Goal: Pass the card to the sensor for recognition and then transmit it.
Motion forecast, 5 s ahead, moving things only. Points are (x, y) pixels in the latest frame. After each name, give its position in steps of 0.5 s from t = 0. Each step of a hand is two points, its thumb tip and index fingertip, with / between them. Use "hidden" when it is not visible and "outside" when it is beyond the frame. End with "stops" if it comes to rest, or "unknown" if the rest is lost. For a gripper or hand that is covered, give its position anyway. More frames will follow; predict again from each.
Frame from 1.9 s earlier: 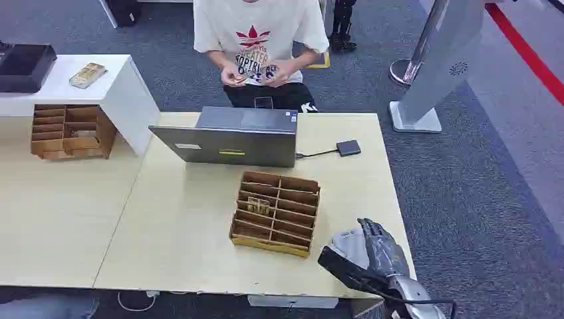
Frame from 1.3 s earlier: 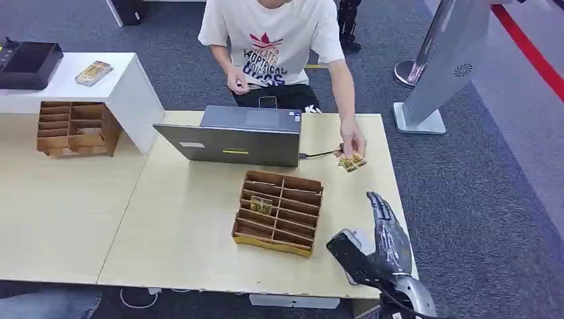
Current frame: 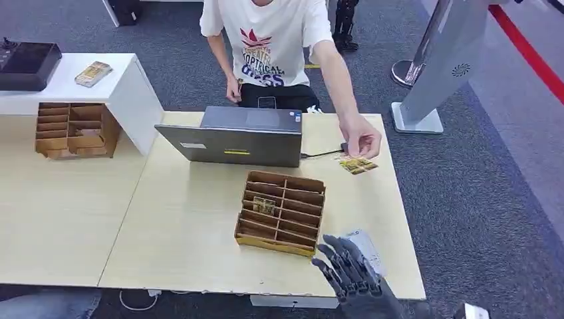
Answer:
yellow printed card: (358, 165) (347, 167) (342, 157) (346, 148) (337, 147) (327, 146) (327, 165) (331, 179) (334, 192) (336, 196) (343, 194)
yellow printed card: hidden hidden (204, 94) hidden hidden (228, 101) (229, 101) (232, 103) (234, 104) (235, 104) hidden
robot hand: (330, 282)/(313, 261) (329, 302)/(302, 279) (326, 305)/(299, 282) (344, 285)/(323, 257) (329, 264)/(354, 209) (320, 246)/(380, 183) (320, 240)/(375, 188) (325, 230)/(364, 187) (334, 219)/(346, 185) (341, 210)/(338, 198) (352, 200)/(349, 191)
human hand on the left: (240, 95)/(238, 102) (237, 94)/(235, 101) (204, 93)/(201, 101) (195, 81)/(191, 89) (211, 93)/(208, 100) (224, 100)/(220, 108) (225, 100)/(221, 108) (228, 101)/(224, 108) stops
human hand on the right: (353, 156)/(364, 158) (345, 154)/(355, 159) (340, 145)/(351, 150) (344, 138)/(354, 141) (336, 136)/(346, 140) (328, 137)/(337, 140) (330, 153)/(339, 157) (335, 167)/(345, 169) (340, 179)/(350, 178) (343, 189)/(353, 188) (329, 138)/(346, 145)

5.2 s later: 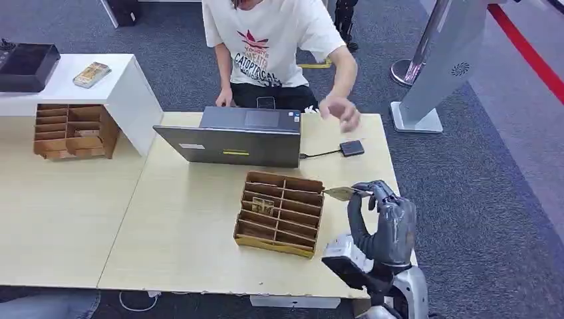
yellow printed card: (345, 193) (356, 202) (367, 211) (378, 224) (386, 253) (386, 262) (384, 267) (381, 271) (375, 263) (365, 253) (354, 245)
yellow printed card: hidden hidden hidden (262, 82) (285, 202) (291, 230) (292, 235) (292, 240) (293, 246) stops
yellow printed card: (264, 206) (264, 206) (264, 206) (264, 206) hidden hidden hidden (257, 216) (256, 221) hidden hidden
wooden card organizer: (280, 214) (280, 214) (280, 214) (279, 214) (276, 215) (275, 217) (275, 219) (275, 221) (275, 226) stops
black smartphone: (266, 106) (271, 103) (276, 100) (278, 97) (265, 91) (265, 90) (268, 90) stops
robot hand: (356, 196)/(354, 187) (368, 204)/(368, 196) (380, 213)/(383, 204) (391, 226)/(395, 217) (398, 253)/(401, 242) (396, 261)/(400, 251) (392, 266)/(397, 256) (389, 270)/(394, 260) (382, 261)/(386, 251) (373, 250)/(376, 241) (362, 242)/(366, 234)
human hand on the left: (231, 102)/(227, 108) (238, 87)/(238, 89) (246, 71)/(248, 69) (255, 82)/(260, 78) (272, 198)/(276, 206) (267, 228)/(269, 238) (256, 235)/(256, 247) (245, 243)/(243, 255) (253, 232)/(248, 250) (261, 223)/(254, 240) (264, 226)/(257, 235)
human hand on the right: (323, 116)/(343, 126) (311, 111)/(324, 119) (299, 106)/(305, 112) (287, 99)/(287, 105) (278, 81)/(270, 98) (277, 78)/(269, 97) (277, 80)/(272, 99) stops

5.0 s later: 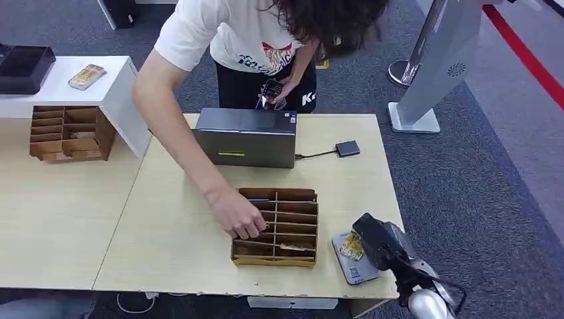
black smartphone: (271, 90) (271, 89) (275, 95) hidden hidden (251, 90) (234, 90) (242, 104) (252, 110) stops
human hand on the left: (264, 226)/(257, 235) (253, 230)/(251, 247) (279, 79)/(277, 87) (255, 98)/(252, 105) (250, 97)/(247, 105) (246, 81)/(242, 92) (232, 82)/(225, 93) (237, 96)/(231, 107) (246, 105)/(241, 112) stops
human hand on the right: (279, 82)/(273, 101) (279, 82)/(272, 101) (274, 92)/(271, 100) (275, 103)/(274, 110) (273, 98)/(274, 108) (263, 84)/(262, 100) (258, 87)/(259, 101) (292, 106)/(298, 112) stops

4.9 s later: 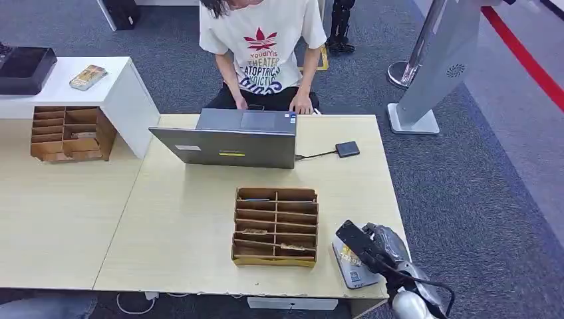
yellow printed card: (352, 252) (352, 252) (352, 251) (352, 250) (351, 250) (360, 218) (361, 198) (359, 182) (357, 167) (345, 163) (335, 153)
black smartphone: (254, 112) (254, 106) (255, 100) (255, 84) (256, 79) (256, 81) (248, 88) (239, 97) (230, 105) stops
robot hand: (359, 249)/(363, 237) (359, 248)/(363, 237) (359, 248)/(363, 236) (358, 247)/(362, 235) (357, 246)/(361, 235) (367, 216)/(372, 206) (370, 198)/(375, 188) (371, 184)/(375, 174) (371, 170)/(375, 159) (358, 166)/(362, 155) (340, 171)/(370, 141)
human hand on the left: (247, 106)/(242, 113) (248, 100)/(245, 109) (249, 95)/(247, 105) (257, 76)/(249, 84) (260, 72)/(250, 79) (256, 73)/(248, 84) (247, 80)/(240, 91) (237, 90)/(231, 100) (227, 99)/(221, 108) stops
human hand on the right: (291, 109)/(297, 115) (291, 109)/(297, 115) (292, 109)/(298, 115) (291, 109)/(297, 115) (291, 109)/(297, 115) (292, 108)/(298, 114) (300, 116)/(311, 126) (310, 127)/(328, 141) (320, 138)/(345, 156) (319, 150)/(342, 156) (316, 150)/(337, 157)

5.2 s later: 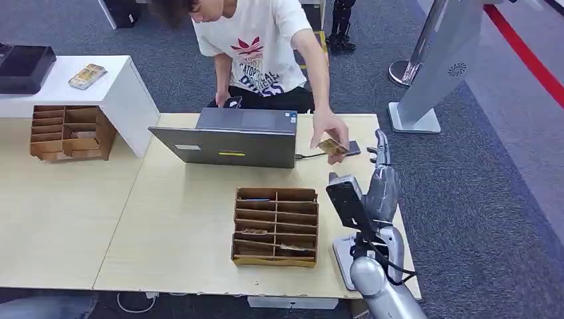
yellow printed card: (332, 147) (332, 135) (331, 126) stops
robot hand: (332, 175)/(378, 132) (330, 177)/(377, 133) (323, 190)/(368, 142) (295, 248)/(333, 184) (306, 249)/(302, 234) (295, 256)/(293, 243) (293, 258)/(291, 238) (294, 256)/(291, 241) (293, 255)/(290, 241) (292, 254)/(288, 241) (291, 254)/(292, 245)
human hand on the right: (314, 146)/(335, 157) (319, 136)/(335, 141) (323, 127)/(336, 127) (323, 125)/(336, 126) (324, 129)/(337, 127) (324, 119)/(341, 118) stops

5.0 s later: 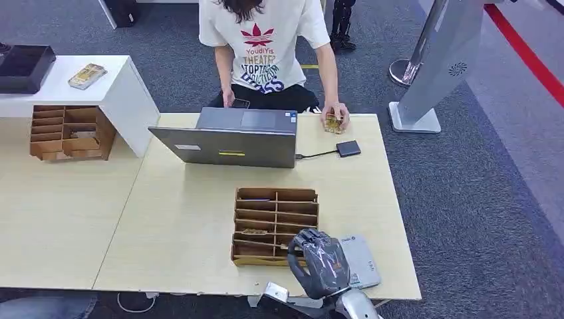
yellow printed card: (293, 248) (293, 248) (293, 248) (294, 246) (296, 245) (297, 243) (314, 226) (349, 215) (343, 172) (323, 122) (316, 111)
robot hand: (291, 254)/(292, 245) (290, 260)/(287, 239) (291, 258)/(287, 242) (293, 254)/(290, 241) (295, 251)/(292, 240) (297, 247)/(295, 239) (323, 231)/(322, 225) (364, 224)/(365, 217) (357, 178)/(358, 170) (333, 125)/(335, 116) (323, 114)/(327, 104)
human hand on the right: (323, 122)/(338, 118) (327, 122)/(336, 128) (324, 128)/(338, 131) (324, 127)/(336, 131) (325, 123)/(333, 130) (325, 120)/(330, 129) (317, 127)/(327, 133) (319, 132)/(327, 134) (319, 125)/(328, 130) (313, 111)/(330, 117) (300, 111)/(314, 115)

